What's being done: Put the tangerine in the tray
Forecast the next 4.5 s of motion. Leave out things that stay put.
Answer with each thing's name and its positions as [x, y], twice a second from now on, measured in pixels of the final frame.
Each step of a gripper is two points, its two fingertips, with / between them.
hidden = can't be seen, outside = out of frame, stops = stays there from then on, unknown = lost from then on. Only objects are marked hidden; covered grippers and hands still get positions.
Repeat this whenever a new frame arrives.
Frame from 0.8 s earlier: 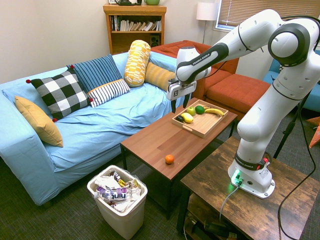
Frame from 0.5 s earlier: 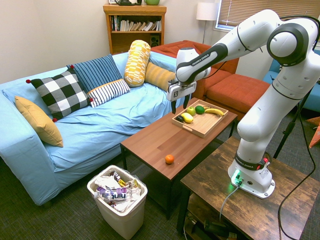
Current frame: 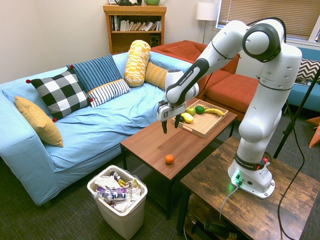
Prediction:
orange tangerine: [170, 159] [170, 159] [170, 159] [170, 159] [173, 151] [183, 133] [192, 114] [201, 108] [204, 116] [204, 119]
robot gripper: [166, 134]/[176, 127] [166, 153]/[176, 146] [166, 159]/[176, 152] [166, 161]/[174, 156] [170, 155]/[177, 151] [180, 136]/[186, 132] [189, 116]/[196, 114] [198, 110]/[205, 108] [201, 118]/[207, 116] [201, 121]/[208, 120]

